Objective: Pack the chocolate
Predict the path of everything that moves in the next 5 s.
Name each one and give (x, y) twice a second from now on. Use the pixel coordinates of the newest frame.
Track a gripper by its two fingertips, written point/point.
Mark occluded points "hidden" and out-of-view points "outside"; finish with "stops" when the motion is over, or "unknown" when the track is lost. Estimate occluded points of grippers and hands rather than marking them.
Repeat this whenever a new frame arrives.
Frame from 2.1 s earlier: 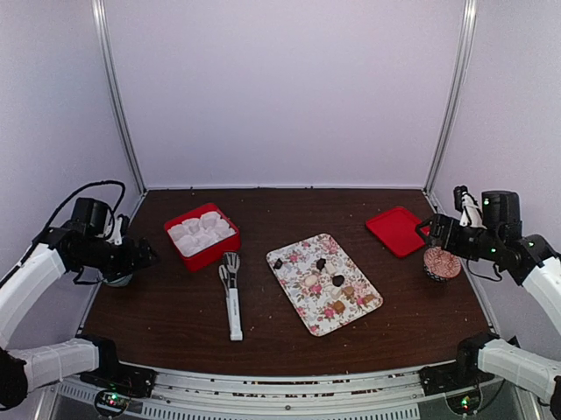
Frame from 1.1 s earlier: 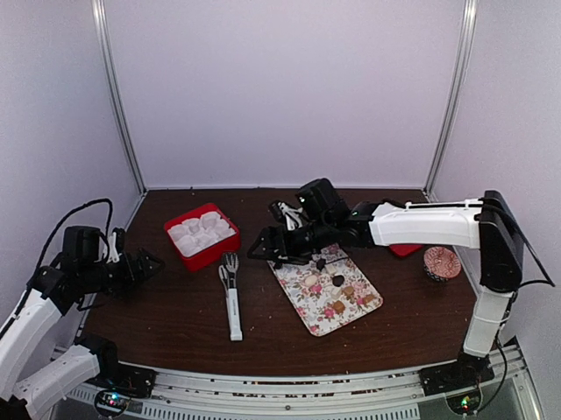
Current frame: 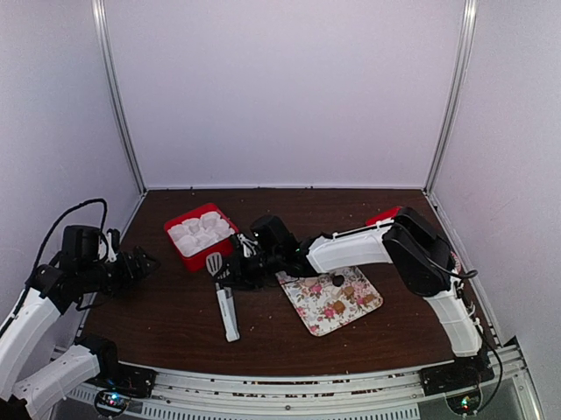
white-handled metal tongs: (224, 296) (224, 284) (231, 218) (262, 130) (264, 143) (269, 139) (271, 137) (270, 139) (264, 145) (252, 168) (239, 202)
robot's left gripper: (138, 280)/(159, 262) (137, 278)/(159, 259) (144, 237)/(163, 219) (205, 170)/(207, 153) (236, 164)/(242, 144) (261, 167)/(265, 149) (272, 165)/(273, 151) (273, 159)/(273, 149) (266, 163)/(268, 156) (249, 182)/(253, 178) (223, 221)/(230, 224)
robot's right gripper: (214, 280)/(222, 284) (215, 281)/(215, 281) (228, 182)/(228, 182) (263, 106)/(263, 106) (267, 115)/(267, 115) (274, 108)/(274, 108) (277, 113)/(277, 113) (278, 113)/(278, 113) (275, 117)/(272, 123) (322, 99)/(319, 118) (372, 151)/(382, 167)

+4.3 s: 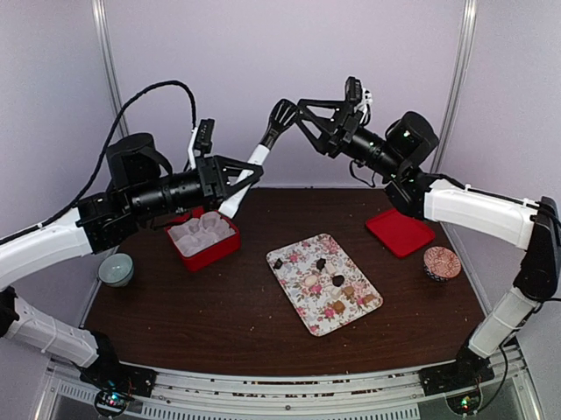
white-handled metal tongs: (259, 157) (237, 190) (243, 225) (251, 240) (256, 255) (254, 259) (252, 263) (251, 266) (245, 260) (209, 232) (177, 217)
dark square chocolate: (278, 263) (278, 263) (278, 263) (278, 263) (278, 263) (278, 263) (278, 263) (278, 263) (271, 255) (233, 222) (197, 206)
robot's left gripper: (258, 175)/(261, 170) (229, 207)/(235, 208) (231, 238)/(238, 242) (240, 248)/(246, 254) (241, 263)/(248, 270) (234, 264)/(243, 272) (237, 268)/(245, 276) (237, 270)/(245, 277) (235, 267)/(243, 273) (211, 228)/(219, 230) (163, 226)/(171, 225)
robot's right gripper: (301, 102)/(296, 116) (351, 126)/(358, 146) (400, 189)/(415, 201) (409, 226)/(427, 233) (401, 256)/(420, 263) (400, 256)/(417, 266) (398, 254)/(416, 265) (397, 253)/(415, 265) (397, 253)/(415, 265) (395, 253)/(413, 263) (390, 257)/(410, 265)

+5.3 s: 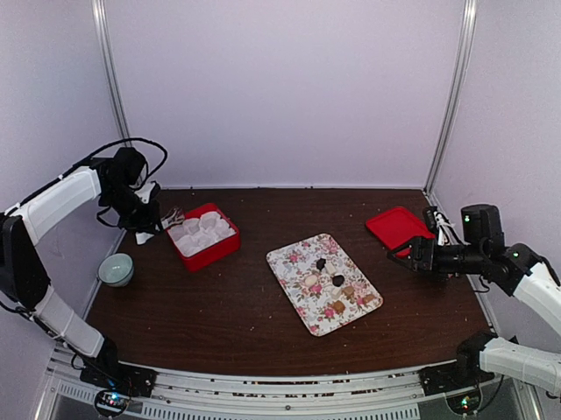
white-handled metal tongs: (161, 225) (156, 232) (157, 226) (157, 220) (188, 218) (244, 243) (278, 266) (288, 266) (293, 263) (296, 260) (284, 250)
dark square chocolate: (177, 218) (171, 227) (174, 232) (177, 236) hidden (179, 238) stops
dark angular chocolate: (321, 263) (321, 263) (321, 263) (321, 263) (321, 263) (321, 263) (321, 263) (323, 262) (324, 260) (324, 260) (311, 250)
robot's left gripper: (153, 234)/(162, 233) (148, 240)/(156, 240) (149, 240)/(158, 240) (149, 236)/(159, 237) (163, 219)/(173, 220) (231, 249)/(239, 254) (269, 274)/(277, 280) (273, 274)/(282, 280) (279, 264)/(288, 269) (284, 265)/(292, 270) (277, 260)/(284, 264)

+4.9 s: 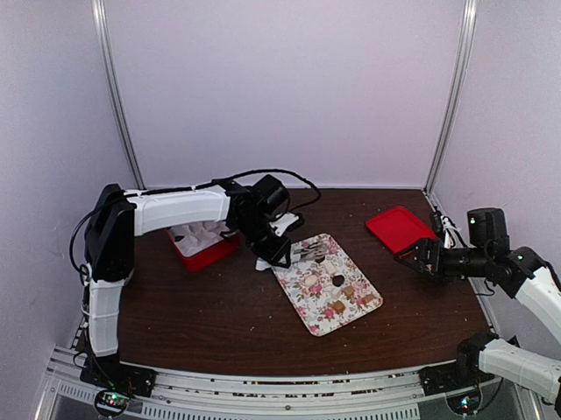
white-handled metal tongs: (293, 256) (259, 233) (194, 226) (165, 236) (164, 237) (167, 232) (195, 223) (251, 239) (284, 267) (292, 278) (300, 279)
dark angular chocolate: (320, 257) (286, 229) (219, 219) (186, 236) (185, 240) stops
robot's left gripper: (281, 262)/(288, 266) (252, 245)/(259, 248) (178, 239)/(186, 240) (156, 244)/(164, 246) (154, 245)/(162, 247) (154, 243)/(165, 246) (176, 225)/(186, 228) (245, 242)/(254, 249) (269, 274)/(274, 284) (276, 277)/(281, 286) (284, 279)/(289, 288)
robot's right gripper: (395, 257)/(414, 267) (393, 256)/(411, 267) (388, 257)/(408, 266) (384, 252)/(404, 261) (383, 251)/(403, 260) (383, 251)/(403, 260) (392, 241)/(411, 251) (403, 240)/(422, 251) (407, 245)/(425, 257) stops

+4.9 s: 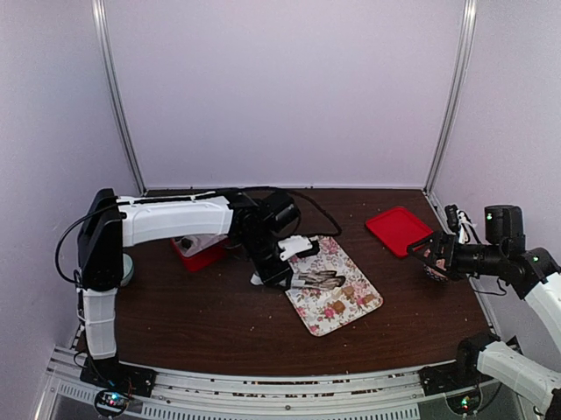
white-handled metal tongs: (298, 280) (308, 275) (313, 274) (278, 245) (208, 237) (168, 244) (168, 249) (174, 247) (209, 234) (256, 271) (286, 301)
dark round chocolate: (339, 280) (341, 278) (344, 275) (314, 241) (238, 230) (191, 240) (191, 248) (192, 248) hidden hidden hidden
robot's left gripper: (283, 280)/(287, 289) (294, 274)/(300, 285) (302, 273)/(307, 282) (266, 249)/(271, 256) (193, 245)/(201, 247) (156, 253)/(165, 254) (158, 257)/(167, 258) (156, 255)/(168, 256) (185, 236)/(196, 239) (244, 270)/(252, 281) (270, 303)/(276, 316)
robot's right gripper: (407, 249)/(425, 261) (407, 249)/(425, 261) (407, 249)/(425, 262) (404, 248)/(421, 260) (399, 246)/(416, 256) (390, 245)/(406, 258) (389, 242)/(405, 255) (389, 241)/(404, 255) (391, 240)/(407, 254) (397, 242)/(412, 255) (402, 250)/(417, 261)

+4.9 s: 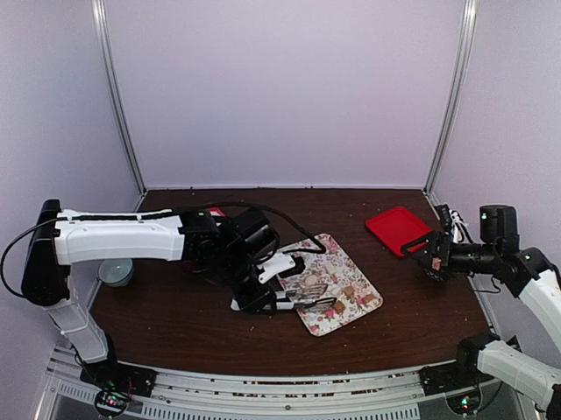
white-handled metal tongs: (284, 300) (294, 304) (301, 306) (289, 289) (229, 248) (179, 230) (172, 231) (173, 229) (172, 220) (186, 211) (249, 235)
light brown chocolate: (338, 307) (338, 307) (338, 306) (328, 285) (262, 237) (203, 220) (192, 226) (195, 226) (197, 225) (195, 224) hidden
robot's left gripper: (267, 300)/(274, 313) (281, 305)/(286, 319) (288, 305)/(293, 317) (280, 298)/(284, 308) (213, 246)/(221, 252) (158, 237)/(166, 239) (160, 239)/(168, 240) (163, 235)/(172, 236) (161, 234)/(172, 235) (171, 214)/(182, 216) (233, 241)/(242, 249)

